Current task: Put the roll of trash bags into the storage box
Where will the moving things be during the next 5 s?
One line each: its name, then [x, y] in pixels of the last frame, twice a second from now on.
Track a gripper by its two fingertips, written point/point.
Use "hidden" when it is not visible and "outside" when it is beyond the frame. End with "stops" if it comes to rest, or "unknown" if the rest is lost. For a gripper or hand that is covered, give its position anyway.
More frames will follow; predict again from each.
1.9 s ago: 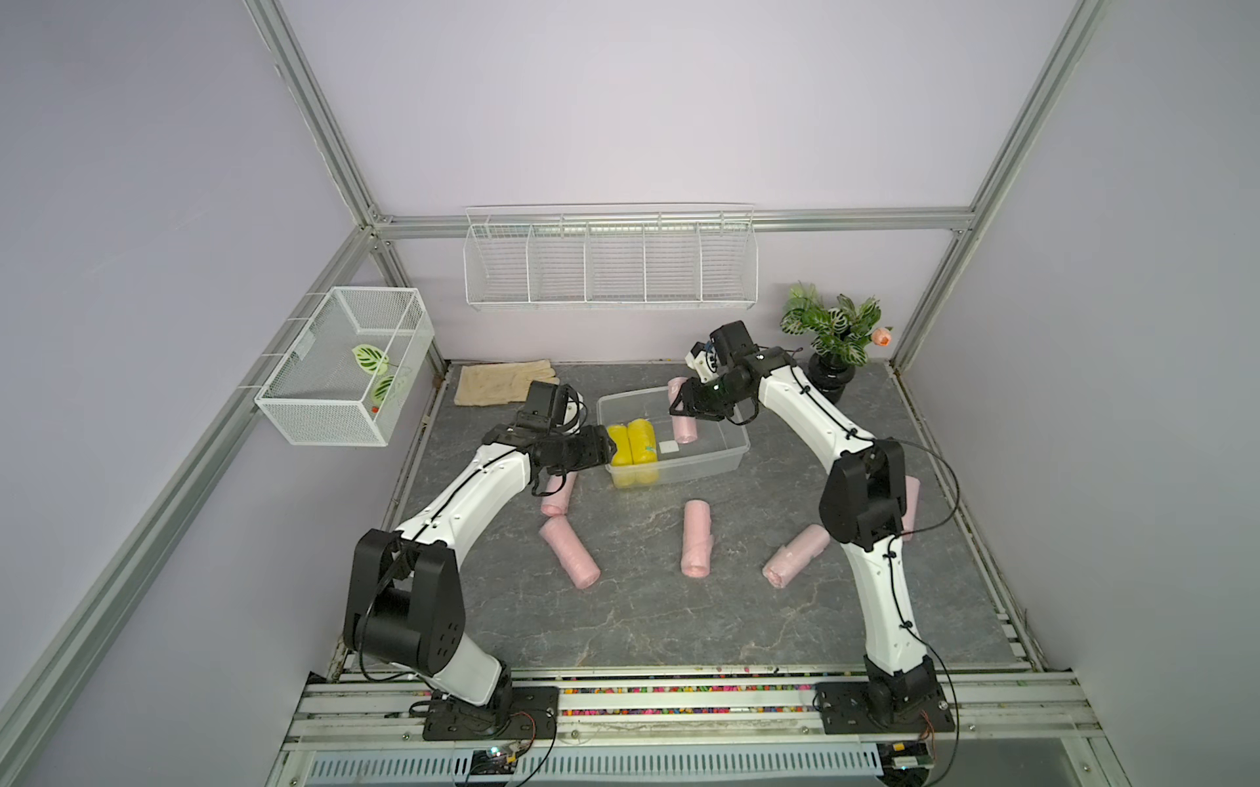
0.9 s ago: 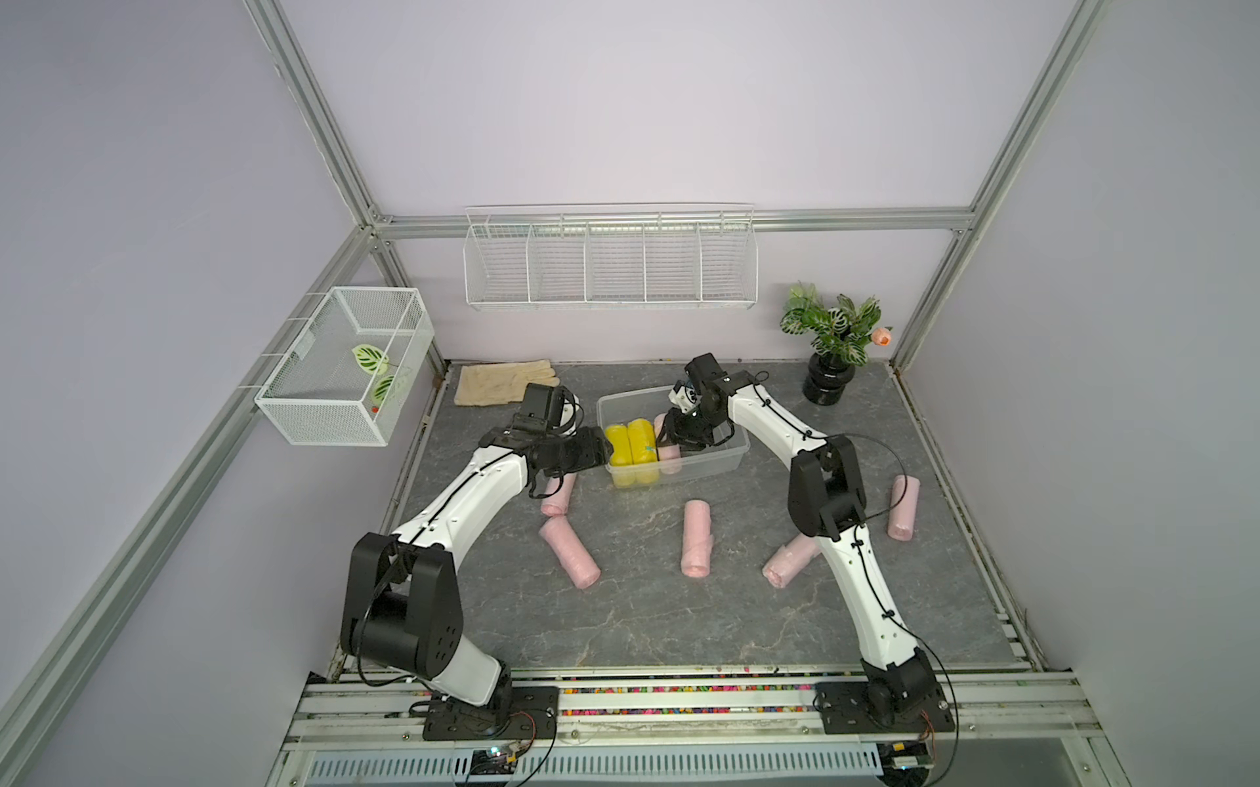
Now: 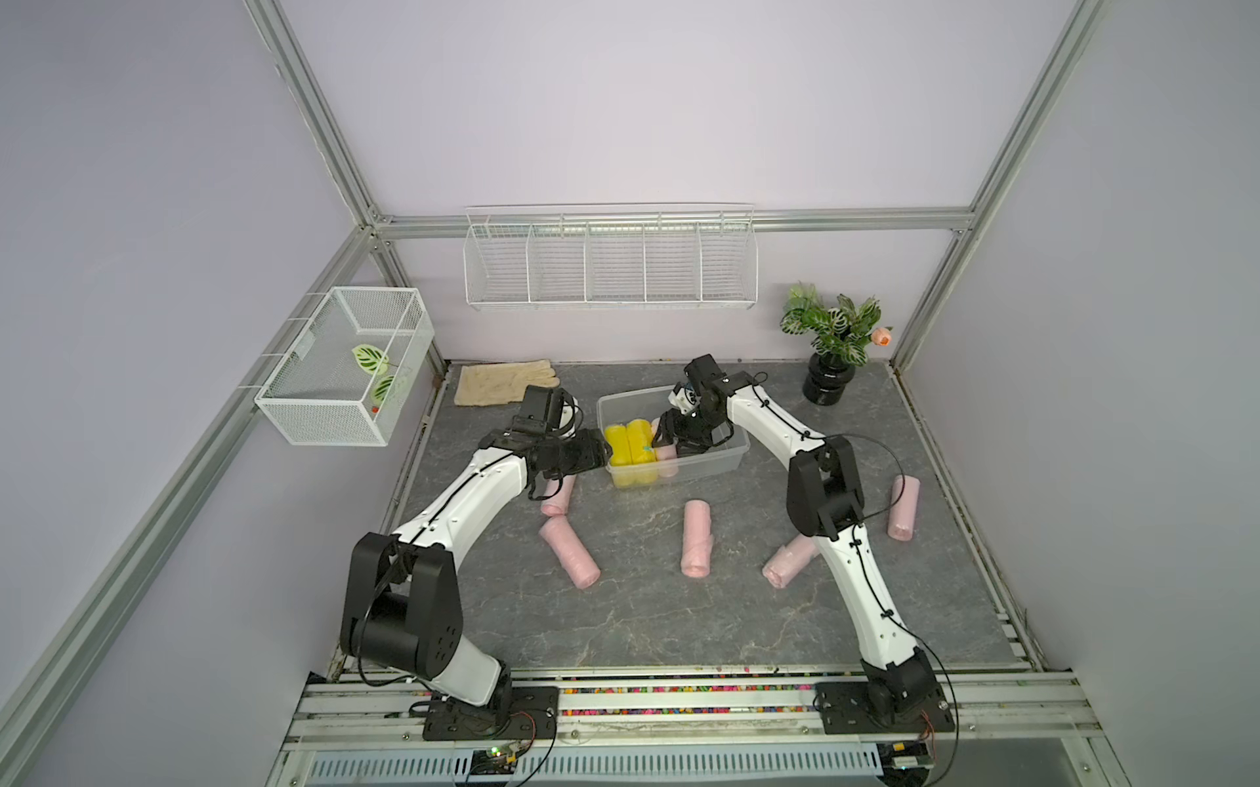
pink trash bag roll: [904, 508] [904, 508] [904, 508] [904, 508] [904, 508] [904, 508] [904, 508] [903, 507] [895, 505] [868, 500] [854, 497]
robot's right gripper: [653, 445]/[675, 451] [652, 431]/[677, 437] [679, 408]/[708, 411] [827, 451]/[862, 463] [875, 493]/[911, 508] [886, 506]/[923, 519] [889, 509]/[925, 520] [886, 514]/[918, 523] [880, 513]/[904, 519] [856, 511]/[879, 514] [835, 497]/[861, 499]

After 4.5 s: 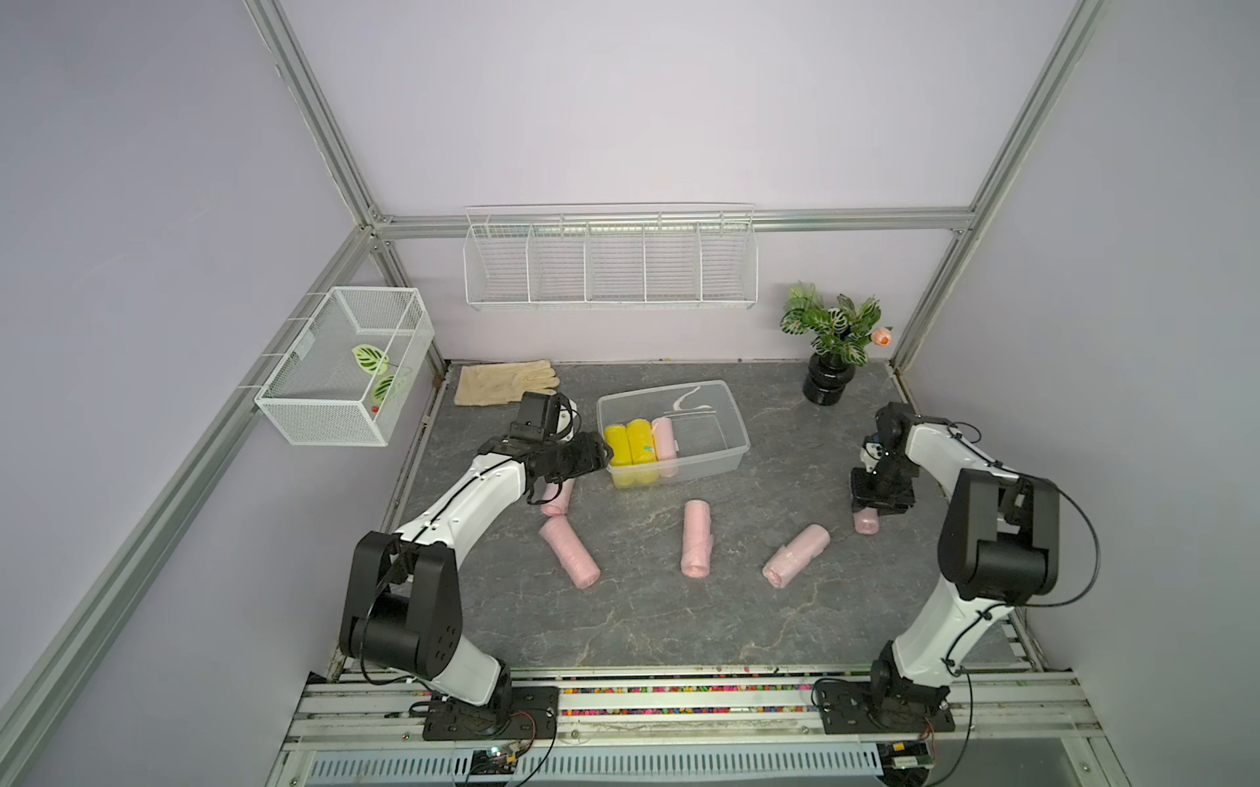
pink trash bag roll: [866, 500] [853, 497] [846, 496] [841, 485] [807, 423] [738, 418] [694, 424] [688, 437] [686, 445] stops
robot's right gripper: [854, 510]/[877, 514] [835, 497]/[861, 500] [829, 499]/[856, 501] [830, 498]/[850, 500] [793, 421]/[811, 423] [706, 390]/[722, 392] [683, 424]/[699, 425] [678, 446]/[693, 447] [675, 446]/[691, 448] stops

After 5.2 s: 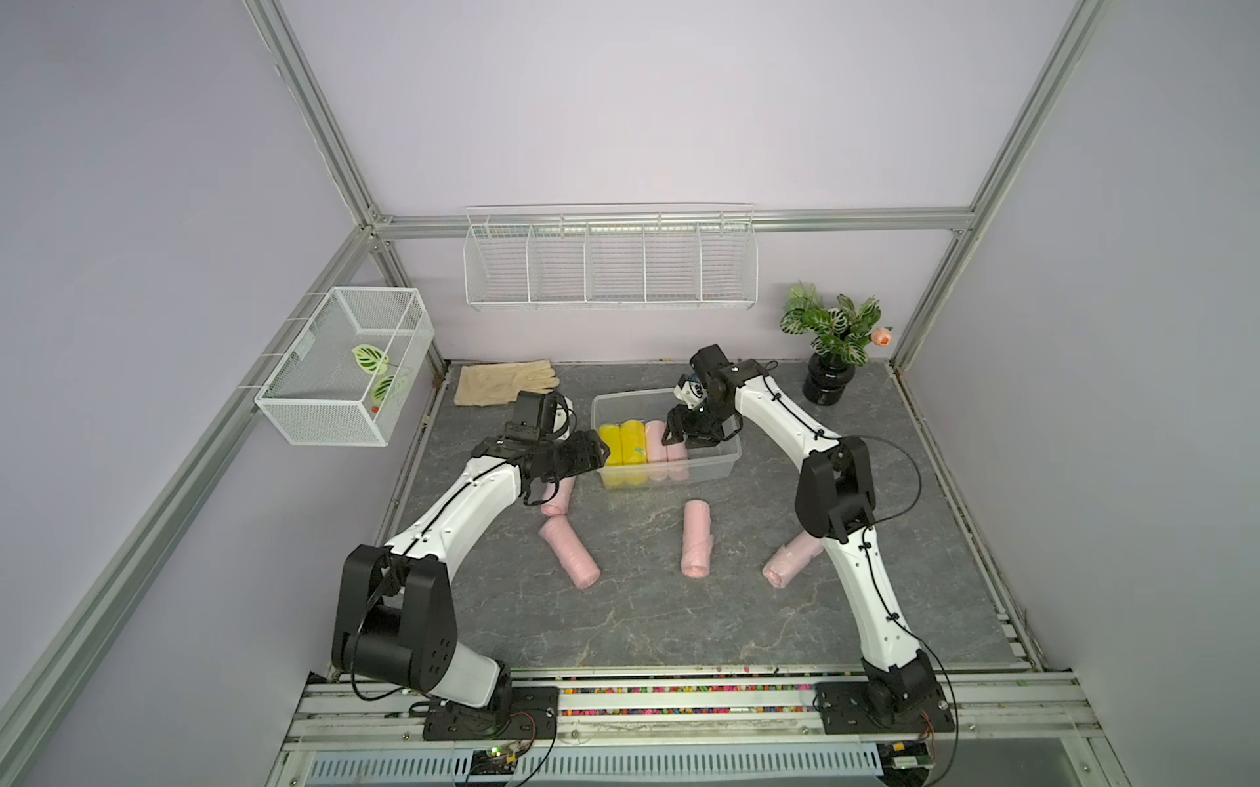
pink trash bag roll: [795, 557] [795, 557] [795, 557] [795, 557] [795, 557] [795, 557] [794, 555] [791, 550] [789, 545] [780, 514] [755, 457]
robot's left gripper: [579, 462]/[608, 452] [579, 461]/[608, 452] [579, 462]/[607, 452] [581, 463]/[609, 454] [580, 463]/[608, 454] [580, 465]/[608, 455] [579, 466]/[608, 456] [569, 479]/[600, 468] [550, 494]/[590, 478] [548, 485]/[589, 470] [550, 478]/[590, 463]
robot's right gripper: [664, 443]/[686, 446] [680, 421]/[707, 423] [763, 482]/[801, 493] [783, 511]/[825, 536] [782, 532]/[819, 563] [779, 547]/[812, 577] [787, 551]/[813, 577] [787, 551]/[807, 568] [778, 539]/[796, 552] [771, 516]/[789, 525] [742, 435]/[760, 440]

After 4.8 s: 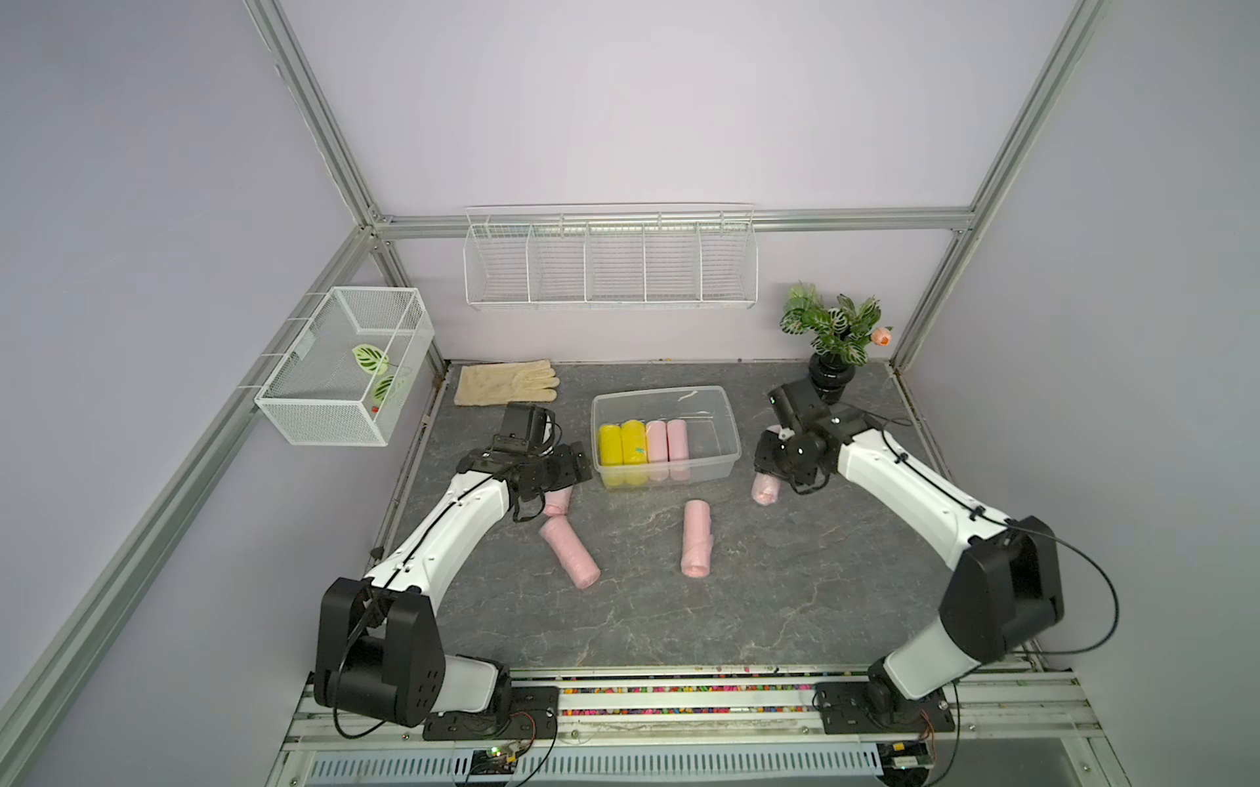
pink trash bag roll: [770, 472] [733, 435] [711, 431] [703, 440] [702, 445] stops
robot's right gripper: [758, 464]/[777, 471] [718, 420]/[735, 424] [700, 420]/[716, 423] [691, 444]/[707, 446] [689, 449]/[708, 451] [687, 449]/[710, 451] [685, 448]/[708, 451] [682, 447]/[705, 450] [683, 431]/[707, 434] [696, 450]/[724, 450] [685, 512]/[720, 511]

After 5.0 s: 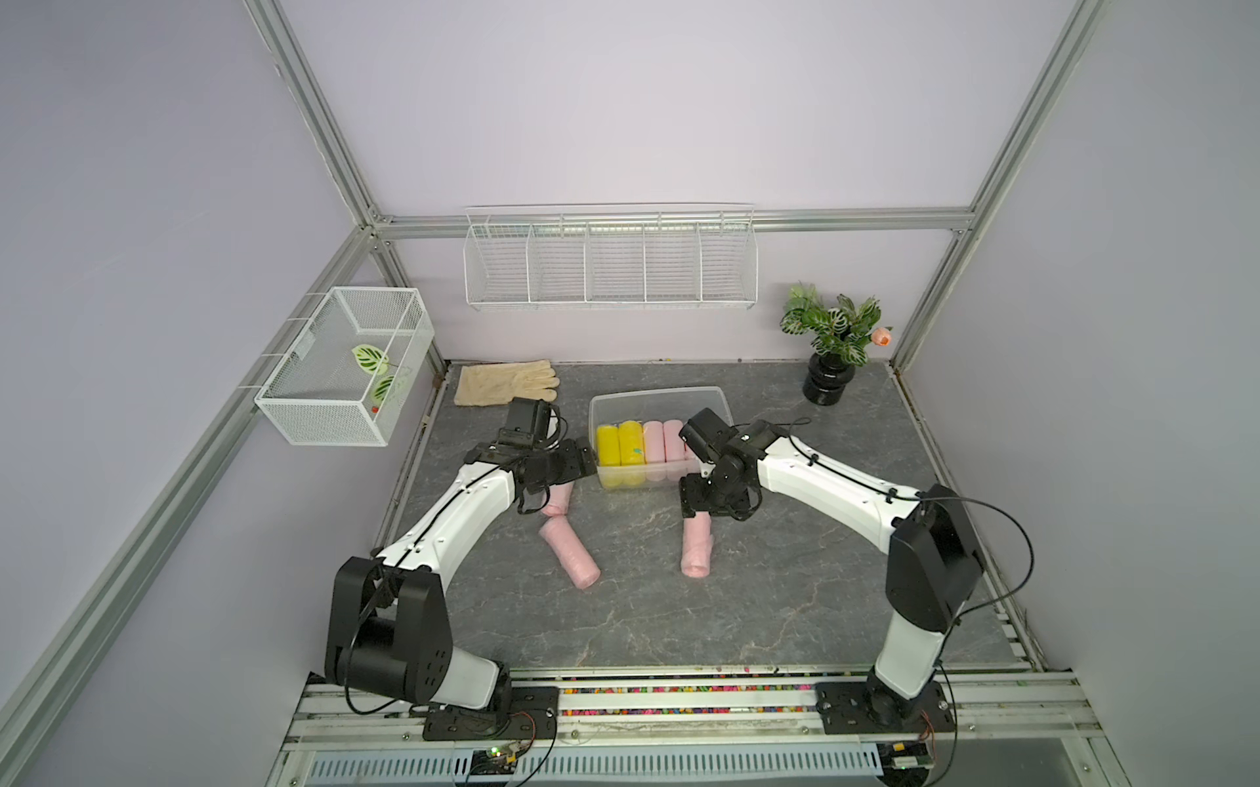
pink trash bag roll: [697, 537] [697, 537] [697, 537] [697, 537] [697, 537] [699, 537] [707, 493] [716, 449] [718, 427] [713, 437] [715, 441]
robot's right gripper: [685, 512]/[720, 511] [678, 524]/[715, 526] [680, 533]/[715, 539] [680, 539]/[711, 544] [682, 540]/[707, 544] [684, 539]/[707, 542] [691, 490]/[716, 490] [707, 414]/[730, 413] [708, 421]/[729, 420] [704, 436]/[724, 435] [704, 442]/[726, 441]

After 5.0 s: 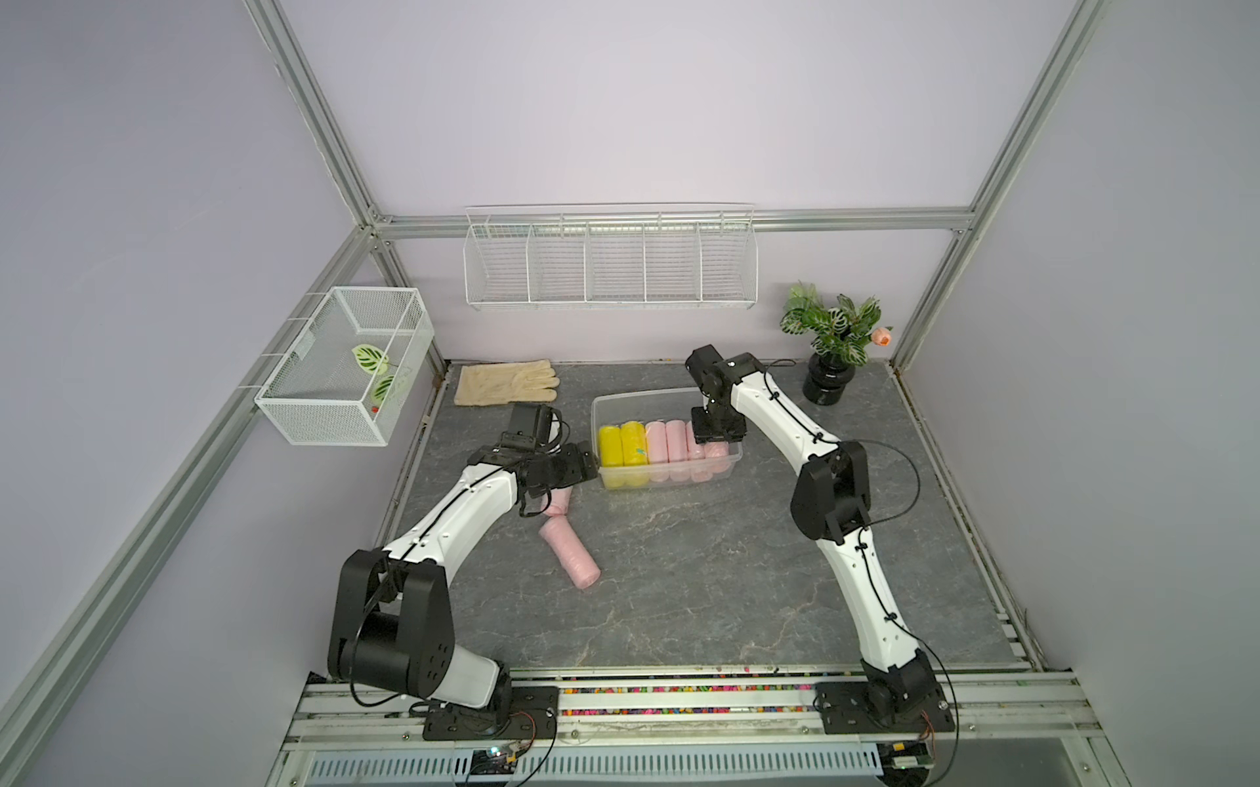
robot's left gripper: [558, 478]/[597, 464] [558, 478]/[597, 464] [559, 478]/[597, 464] [558, 478]/[597, 464] [558, 476]/[597, 462] [558, 476]/[597, 462] [549, 466]/[588, 451] [516, 465]/[554, 444] [507, 480]/[543, 455] stops
robot's right gripper: [704, 442]/[726, 441] [704, 442]/[732, 441] [709, 429]/[739, 427] [711, 423]/[731, 421] [712, 433]/[726, 432] [712, 431]/[726, 431] [651, 453]/[677, 446] [589, 529]/[622, 508] [571, 554]/[603, 532] [561, 561]/[591, 537] [561, 566]/[588, 545]

